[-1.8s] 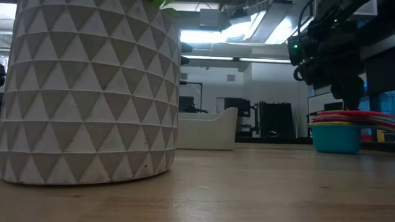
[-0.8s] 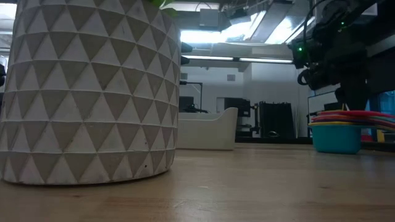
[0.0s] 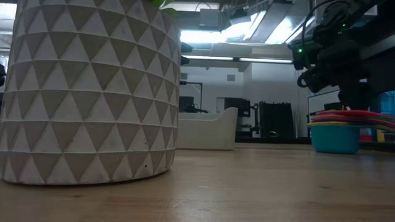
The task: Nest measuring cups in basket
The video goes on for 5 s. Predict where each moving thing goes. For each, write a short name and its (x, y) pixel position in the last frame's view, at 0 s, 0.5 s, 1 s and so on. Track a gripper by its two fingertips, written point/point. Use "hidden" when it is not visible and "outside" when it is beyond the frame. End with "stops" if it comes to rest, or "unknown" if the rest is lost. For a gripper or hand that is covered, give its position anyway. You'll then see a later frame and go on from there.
stack of colorful measuring cups: (340, 130) (339, 130) (339, 130) (339, 130) (339, 130) (336, 130) (332, 130) (331, 130) (329, 130) stops
robot's left gripper: (190, 58)/(193, 48) (190, 58)/(193, 48) (190, 58)/(193, 48) (190, 58)/(193, 48) (190, 58)/(193, 47) (194, 42)/(196, 28) stops
robot's right gripper: (351, 102)/(361, 120) (352, 106)/(362, 121) (350, 107)/(365, 121) (349, 108)/(364, 121) (349, 108)/(365, 121) (339, 107)/(354, 121) (333, 107)/(349, 122) (327, 110)/(346, 122) (323, 109)/(343, 122) (322, 109)/(341, 122) (325, 112)/(342, 123)

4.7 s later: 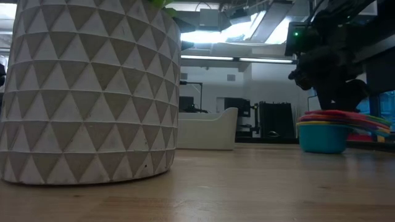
robot's right gripper: (325, 109)/(342, 122) (326, 112)/(342, 122) (329, 112)/(341, 121) (329, 112)/(341, 120) (329, 112)/(341, 120) (330, 110)/(342, 120) (328, 104)/(348, 118) (325, 102)/(348, 117) (334, 105)/(357, 118) (328, 107)/(351, 119) (325, 108)/(348, 120)

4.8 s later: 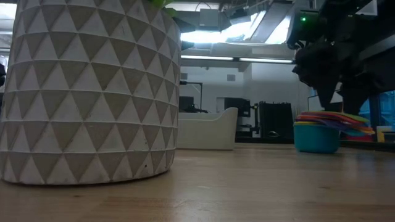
stack of colorful measuring cups: (322, 130) (322, 130) (311, 130) (298, 130) (290, 129) (285, 129) (280, 129) (276, 129) (272, 129) (269, 129) (264, 129)
robot's right gripper: (326, 107)/(349, 119) (328, 118)/(351, 128) (314, 121)/(337, 136) (297, 116)/(318, 132) (289, 112)/(306, 134) (286, 107)/(298, 136) (284, 109)/(294, 138) (276, 111)/(285, 141) (272, 111)/(280, 141) (268, 111)/(276, 141) (263, 113)/(270, 142)

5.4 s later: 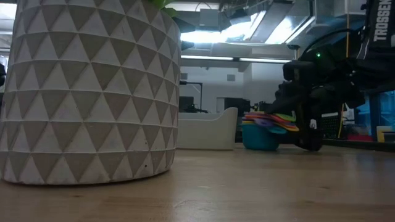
stack of colorful measuring cups: (264, 129) (262, 128) (264, 126) (264, 126) (265, 122) (262, 106) (256, 79) (240, 49) (214, 42) (203, 61) (191, 78)
robot's left gripper: (194, 41)/(196, 27) (194, 41)/(196, 27) (194, 41)/(196, 27) (194, 41)/(196, 27) (194, 41)/(196, 27) (194, 41)/(196, 27) (194, 41)/(196, 27) (194, 41)/(196, 27) (193, 29)/(191, 12) (168, 36)/(168, 23) (156, 44)/(157, 34)
robot's right gripper: (265, 118)/(269, 137) (266, 121)/(268, 133) (267, 121)/(268, 130) (267, 121)/(268, 129) (270, 115)/(270, 122) (270, 95)/(270, 103) (267, 66)/(266, 73) (252, 25)/(249, 32) (222, 19)/(220, 26) (211, 49)/(211, 57) (196, 60)/(196, 69)

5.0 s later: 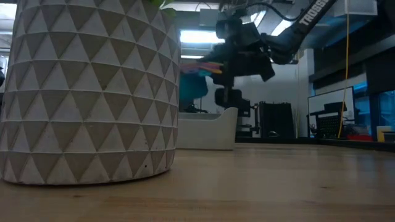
stack of colorful measuring cups: (192, 78) (175, 67) (181, 68) (196, 69) (198, 84) (196, 96) (189, 89) (181, 86) (178, 100) (178, 114) (178, 113)
robot's right gripper: (198, 63)/(198, 71) (183, 46)/(183, 55) (193, 48)/(192, 57) (207, 46)/(207, 55) (207, 70)/(209, 78) (200, 83)/(202, 91) (196, 76)/(198, 83) (185, 69)/(187, 77) (181, 80)/(183, 88) (183, 99)/(185, 106) (183, 97)/(186, 109)

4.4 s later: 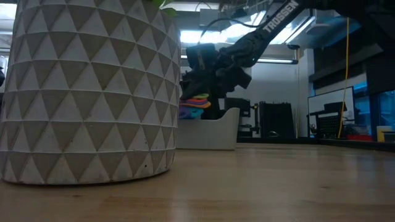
stack of colorful measuring cups: (178, 115) (178, 113) (178, 112) (178, 112) (176, 116) (173, 120) (170, 124) (179, 124) (185, 124) stops
white plastic basket: (191, 131) (191, 131) (191, 131) (191, 131) (192, 131) (192, 131) (192, 131) (198, 131) (203, 131) stops
robot's right gripper: (183, 97)/(185, 105) (183, 97)/(186, 109) (183, 97)/(186, 109) (183, 97)/(186, 110) (182, 101)/(186, 113) (180, 100)/(185, 114) (181, 99)/(187, 120) (186, 97)/(193, 117) (199, 96)/(205, 114) (204, 110)/(213, 124) (202, 109)/(211, 123)

